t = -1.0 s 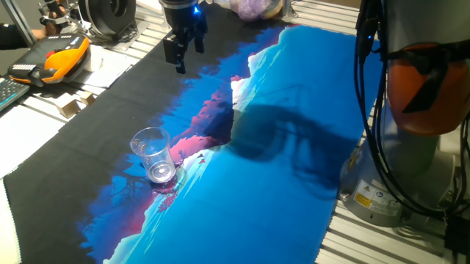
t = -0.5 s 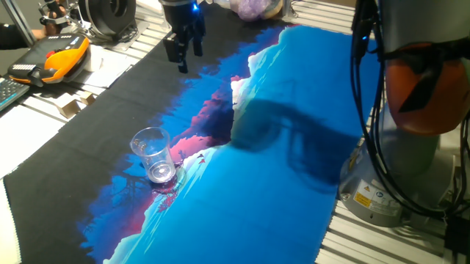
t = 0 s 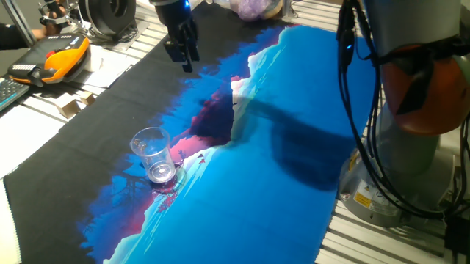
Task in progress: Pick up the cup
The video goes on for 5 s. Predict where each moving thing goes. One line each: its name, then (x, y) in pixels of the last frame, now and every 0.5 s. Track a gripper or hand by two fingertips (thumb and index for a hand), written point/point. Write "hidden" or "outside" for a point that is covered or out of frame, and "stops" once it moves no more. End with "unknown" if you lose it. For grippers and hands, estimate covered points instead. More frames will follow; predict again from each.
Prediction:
human hand: (56, 24)/(63, 21) (55, 23)/(62, 19) (54, 22)/(60, 18) outside outside outside outside (32, 4)/(39, 1) (31, 9)/(40, 6) (32, 12)/(40, 9) (32, 14)/(41, 10)
gripper: (190, 70)/(195, 61) (193, 66)/(193, 65) (193, 66)/(193, 66) (193, 66)/(193, 66) (192, 66)/(192, 66) (188, 67)/(189, 66) (171, 84)/(177, 78) (162, 110)/(173, 99) (155, 126)/(166, 115) (154, 140)/(166, 128) (158, 142)/(165, 135)

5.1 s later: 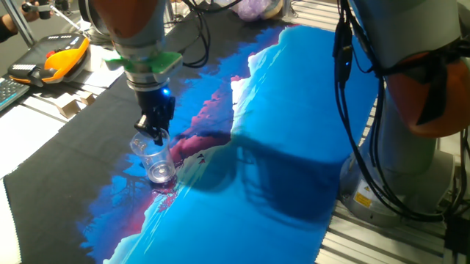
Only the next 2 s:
clear plastic cup: (154, 155) (154, 157) (152, 149) (150, 131) (150, 126)
gripper: (159, 143)/(165, 136) (161, 140)/(162, 138) (159, 129)/(160, 128) (158, 110)/(159, 109) (158, 106)/(159, 105)

